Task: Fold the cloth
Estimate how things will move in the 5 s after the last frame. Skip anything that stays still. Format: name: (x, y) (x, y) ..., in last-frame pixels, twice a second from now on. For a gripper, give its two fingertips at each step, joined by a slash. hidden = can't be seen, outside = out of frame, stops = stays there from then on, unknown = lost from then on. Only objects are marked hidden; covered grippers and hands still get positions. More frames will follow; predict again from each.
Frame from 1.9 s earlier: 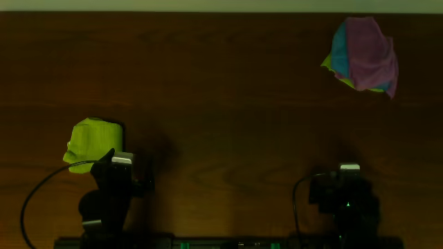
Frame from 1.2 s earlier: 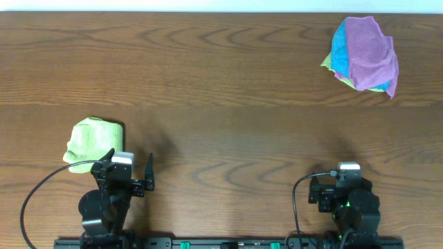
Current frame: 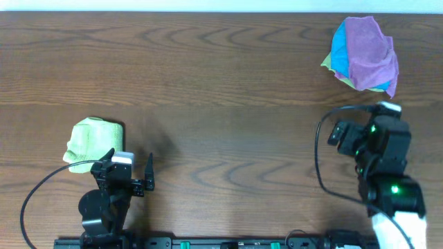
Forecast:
purple cloth: (370, 54) (370, 54) (370, 54) (370, 54) (370, 54) (370, 54) (371, 55) (374, 55) (381, 50) (353, 47) (298, 71)
robot's right gripper: (339, 120)/(378, 132) (361, 79)/(399, 94) (370, 47)/(405, 61) (374, 38)/(408, 51) (372, 39)/(404, 52) (365, 48)/(393, 64) (371, 62)/(377, 66) (382, 58)/(382, 58) (388, 44)/(388, 44) (358, 39)/(358, 39) (286, 64)/(286, 64)

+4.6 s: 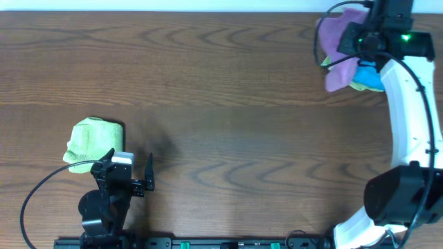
purple cloth: (346, 47) (287, 77) (227, 108) (221, 99) (222, 91) (229, 89) stops
robot's left gripper: (116, 150)/(151, 154) (116, 150)/(151, 154) (116, 150)/(151, 154) (115, 150)/(151, 154) (116, 150)/(151, 154) (118, 151)/(152, 153) (129, 152)/(157, 148) (144, 122)/(168, 110) (187, 109)/(211, 102) (201, 114)/(222, 102) (209, 113)/(227, 98)
robot's right gripper: (346, 42)/(346, 42) (279, 70)/(279, 70) (231, 100)/(231, 100) (224, 92)/(224, 92) (224, 86)/(224, 86) (234, 82)/(265, 77) (238, 98)/(270, 104) (233, 102)/(264, 111) (255, 93)/(284, 106) stops

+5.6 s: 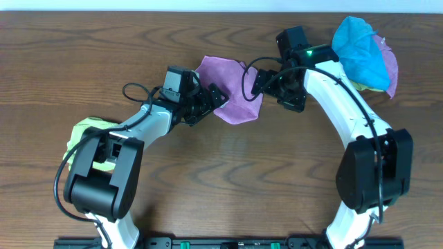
purple cloth: (229, 89) (230, 89) (230, 89) (221, 92) (212, 95) (207, 97) (202, 99) (202, 107) (204, 118) (204, 122) (204, 122)
robot's left gripper: (208, 111)/(228, 97) (221, 113)/(237, 102) (230, 112)/(230, 112) (215, 103)/(216, 103) (214, 90)/(214, 90) (207, 83)/(208, 83) (194, 87)/(194, 87) (208, 128)/(211, 127) (190, 142)/(221, 136) (155, 129)/(187, 122) (142, 127)/(175, 124)
robot's right gripper: (254, 93)/(284, 106) (254, 93)/(284, 106) (255, 94)/(285, 107) (261, 100)/(292, 110) (251, 110)/(283, 117) (249, 115)/(282, 121) (240, 114)/(273, 116) (242, 113)/(275, 116) (240, 112)/(273, 116) (231, 125)/(263, 135) (216, 165)/(246, 172)

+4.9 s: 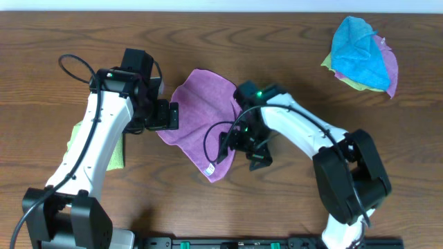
purple cloth: (204, 122) (204, 122) (204, 122) (204, 122) (205, 123) (208, 126) (213, 123) (216, 122) stops
robot's left gripper: (144, 127)/(176, 125) (134, 122)/(166, 119) (135, 122)/(168, 119) (140, 120)/(171, 121) (140, 120)/(171, 120) (141, 119)/(172, 119) (148, 124)/(178, 119) (162, 151)/(187, 133) (166, 168)/(189, 146) (178, 157)/(197, 139) (186, 149)/(188, 147)
robot's right gripper: (218, 162)/(249, 170) (195, 178)/(225, 182) (201, 173)/(231, 177) (201, 172)/(229, 179) (210, 170)/(222, 173) (236, 177)/(236, 177) (252, 160)/(252, 160) (260, 158)/(260, 158) (264, 155)/(264, 155) stops

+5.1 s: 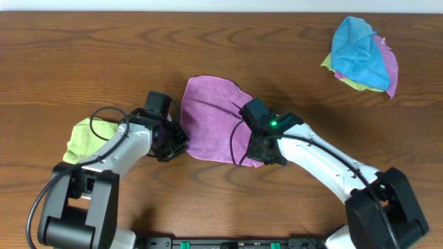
purple cloth: (219, 122) (222, 126) (227, 134) (226, 142) (221, 151) (219, 158) (221, 140) (222, 108) (222, 81) (222, 66) (221, 44)
robot's left gripper: (187, 148)/(187, 148) (188, 155)/(188, 155) (191, 169)/(191, 169) (190, 178)/(190, 178) (186, 189)/(187, 189) (181, 198)/(182, 197) (192, 159)/(193, 159) (182, 103)/(183, 103) (164, 64)/(165, 64) (168, 53)/(169, 53) (167, 21)/(168, 21)
robot's right gripper: (264, 155)/(264, 155) (265, 156)/(265, 156) (273, 162)/(273, 162) (271, 166)/(272, 166) (255, 177)/(256, 177) (264, 182)/(264, 182) (259, 149)/(259, 149) (263, 87)/(263, 87) (269, 68)/(269, 68) (269, 49)/(269, 49) (269, 27)/(269, 27)

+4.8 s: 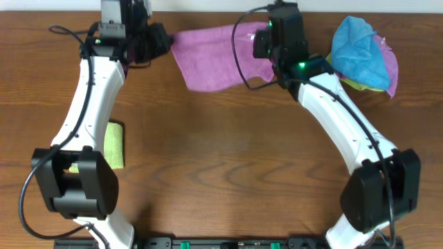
purple cloth: (221, 57) (221, 48) (226, 71) (237, 87) (249, 108) (253, 113) stops
robot's left gripper: (169, 37)/(170, 37) (169, 40)/(169, 40) (164, 70)/(164, 70) (161, 92)/(161, 92) (163, 95)/(164, 94) (160, 103)/(171, 97) (180, 114)/(193, 103) (188, 116)/(205, 98) (186, 113)/(204, 97) (186, 111)/(204, 97) (198, 111)/(216, 99)
robot's right gripper: (268, 29)/(268, 29) (270, 40)/(270, 40) (276, 64)/(276, 64) (272, 96)/(272, 96) (282, 135)/(301, 133) (272, 137)/(294, 139) (270, 169)/(288, 178) (262, 177)/(277, 187) (262, 165)/(278, 176) (262, 156)/(271, 163) (270, 161)/(270, 161)

